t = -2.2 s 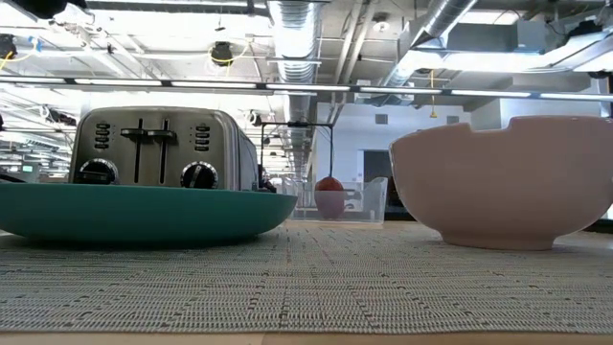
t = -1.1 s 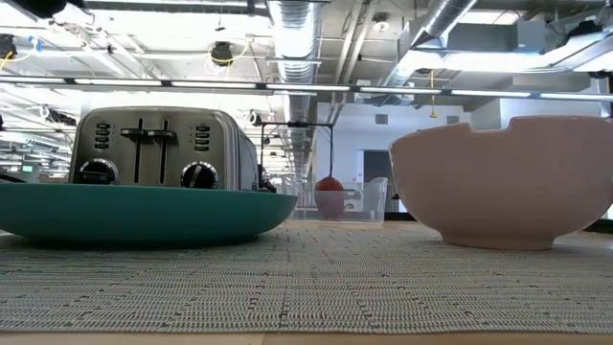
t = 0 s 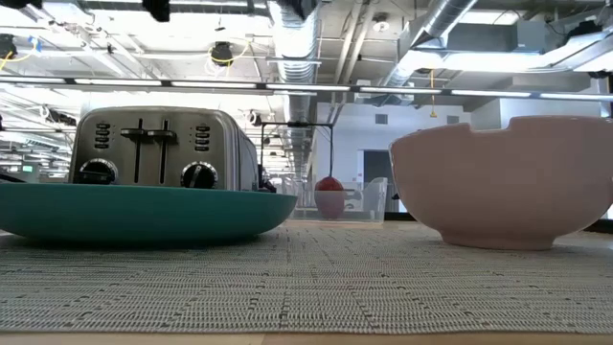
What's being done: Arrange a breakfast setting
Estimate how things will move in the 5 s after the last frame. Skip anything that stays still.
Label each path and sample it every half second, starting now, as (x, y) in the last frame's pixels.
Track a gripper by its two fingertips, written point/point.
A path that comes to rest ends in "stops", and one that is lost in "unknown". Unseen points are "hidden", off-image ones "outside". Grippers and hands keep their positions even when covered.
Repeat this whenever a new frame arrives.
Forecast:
Honey Bunches of Oats cereal box: (299, 2) (304, 2) (299, 2) (315, 3) (360, 27) (425, 65) (466, 108) (469, 136) (467, 135) stops
robot's left gripper: outside outside outside outside (214, 49)/(214, 49) (215, 55)/(215, 55) (219, 61)/(219, 61) stops
robot's right gripper: outside outside outside outside outside (465, 21)/(468, 22) (475, 79)/(478, 79) (477, 104)/(484, 104) (472, 104)/(489, 104) (466, 83)/(482, 87) (465, 66)/(480, 71)

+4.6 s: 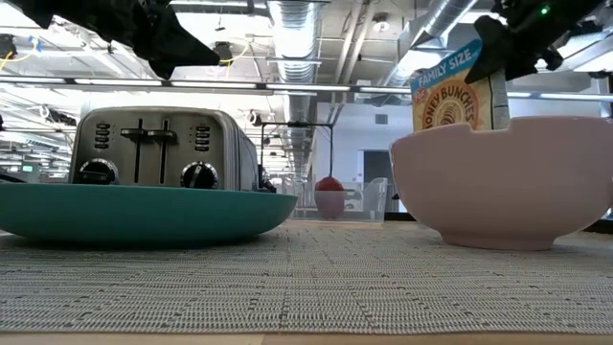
Honey Bunches of Oats cereal box: (464, 133) (464, 133) (462, 133) (449, 138) (413, 161) (401, 171) (402, 172) (402, 172) (404, 166) (406, 158) (415, 139)
robot's left gripper: (219, 61)/(219, 61) (219, 61)/(219, 61) (219, 61)/(219, 61) (219, 61)/(219, 61) (219, 61)/(219, 61) (223, 70)/(223, 70) (277, 89)/(274, 84) (333, 141)/(337, 146) (347, 152)/(352, 157) (364, 151)/(364, 152) (381, 75)/(381, 75)
robot's right gripper: (465, 81)/(481, 85) (464, 62)/(480, 68) (463, 42)/(477, 49) (463, 31)/(477, 39) (463, 32)/(476, 41) (454, 56)/(462, 64) (442, 54)/(447, 63) (442, 53)/(446, 62) (442, 52)/(447, 61) (442, 50)/(445, 58) (470, 56)/(469, 65)

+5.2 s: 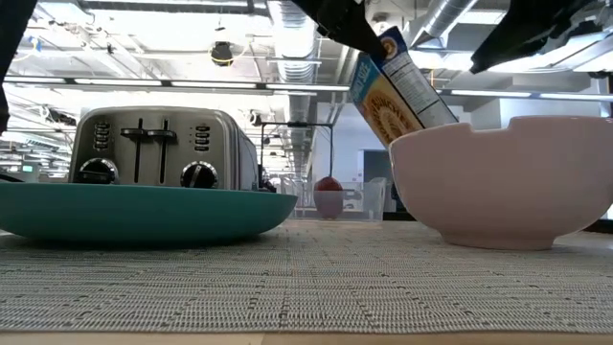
Honey Bunches of Oats cereal box: (422, 127) (421, 114) (420, 112) (411, 117) (431, 114) (451, 117) (451, 125) (439, 119) (435, 117) (438, 119) (443, 119)
robot's left gripper: (385, 54)/(385, 54) (393, 39)/(393, 39) (399, 28)/(399, 28) (401, 27)/(401, 27) (368, 25)/(368, 25) (327, 34)/(327, 34) (308, 47)/(308, 47) stops
robot's right gripper: (470, 63)/(469, 73) (434, 60)/(439, 70) (411, 71)/(416, 75) (411, 78)/(411, 78) (438, 61)/(438, 61) (455, 64)/(455, 64) (449, 65)/(449, 65) (452, 86)/(452, 86) (447, 72)/(448, 73) (445, 77)/(452, 83) (444, 69)/(455, 76)

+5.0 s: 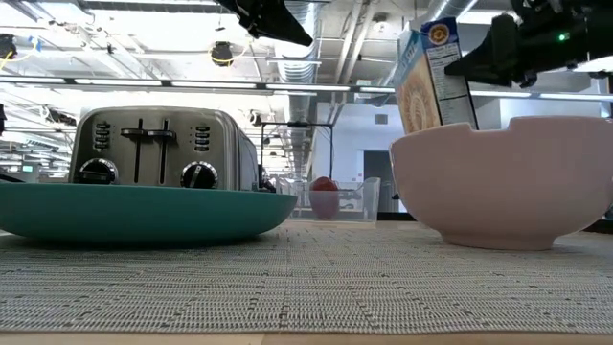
Honey Bunches of Oats cereal box: (443, 119) (426, 126) (410, 134) (394, 141) (401, 141) (434, 127) (457, 122) (444, 123) stops
robot's left gripper: (311, 43)/(311, 43) (311, 43)/(311, 43) (310, 44)/(310, 44) (316, 110)/(316, 110) (348, 95)/(348, 95) (397, 70)/(397, 70) (439, 53)/(439, 53) (445, 44)/(445, 44) (453, 20)/(453, 20) (452, 26)/(452, 26) (451, 29)/(451, 29)
robot's right gripper: (444, 69)/(455, 76) (442, 45)/(453, 53) (444, 13)/(453, 22) (445, 8)/(455, 17) (447, 14)/(456, 22) (464, 75)/(472, 82) (473, 86)/(481, 94) (488, 54)/(494, 69) (487, 49)/(491, 65) outside/(462, 10) (426, 11)/(441, 25)

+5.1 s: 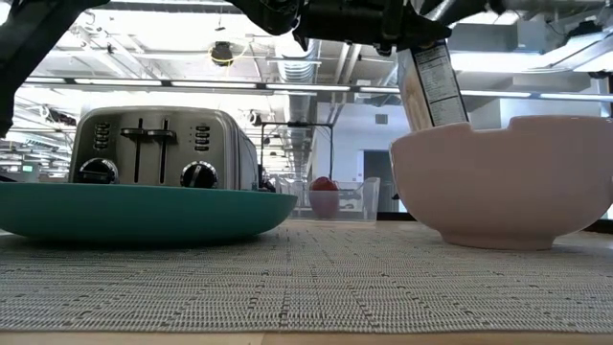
Honey Bunches of Oats cereal box: (442, 124) (444, 124) (456, 119) (460, 112) (489, 116) (503, 127) (496, 125) (494, 125) (488, 125) (469, 127) (469, 127)
robot's left gripper: (451, 30)/(451, 30) (451, 29)/(451, 29) (444, 37)/(444, 37) (377, 40)/(377, 40) (340, 51)/(340, 51) (340, 53)/(340, 53) (341, 52)/(341, 52) (341, 52)/(341, 52) (341, 52)/(341, 52) (377, 91)/(377, 91) (427, 79)/(427, 79)
robot's right gripper: (421, 18)/(435, 31) (421, 51)/(437, 58) (457, 62)/(458, 62) (475, 47)/(475, 47) (503, 70)/(503, 70) (508, 84)/(509, 84) (503, 82)/(510, 82) (494, 54)/(507, 57) (490, 23)/(501, 30) (479, 2)/(486, 11) (491, 27)/(499, 34)

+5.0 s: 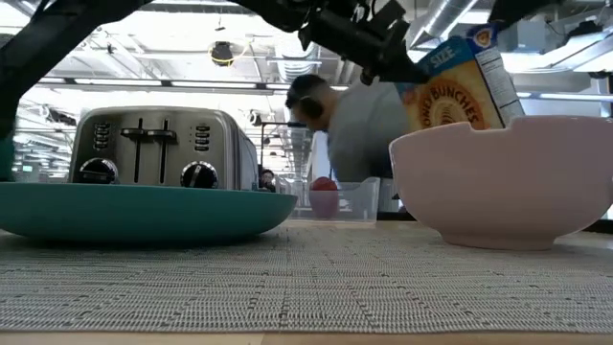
Honey Bunches of Oats cereal box: (469, 127) (473, 127) (471, 127) (476, 124) (491, 120) (485, 122) (484, 122) (484, 122) (480, 121) (474, 121) (469, 122)
robot's left gripper: (427, 79)/(427, 79) (433, 64)/(433, 64) (436, 84)/(436, 84) (437, 68)/(437, 68) (452, 56)/(452, 56) (452, 57)/(452, 57) (451, 54)/(451, 54) (450, 55)/(450, 55) (451, 54)/(451, 54) (452, 53)/(452, 53) (440, 58)/(440, 58)
robot's right gripper: (491, 27)/(499, 34) (509, 83)/(517, 84) (505, 96)/(513, 96) (489, 90)/(497, 92) (520, 71)/(527, 77) (544, 39)/(548, 52) (533, 47)/(538, 57) (518, 132)/(524, 133) (515, 187)/(522, 183) (513, 206)/(522, 198) (517, 205)/(525, 197)

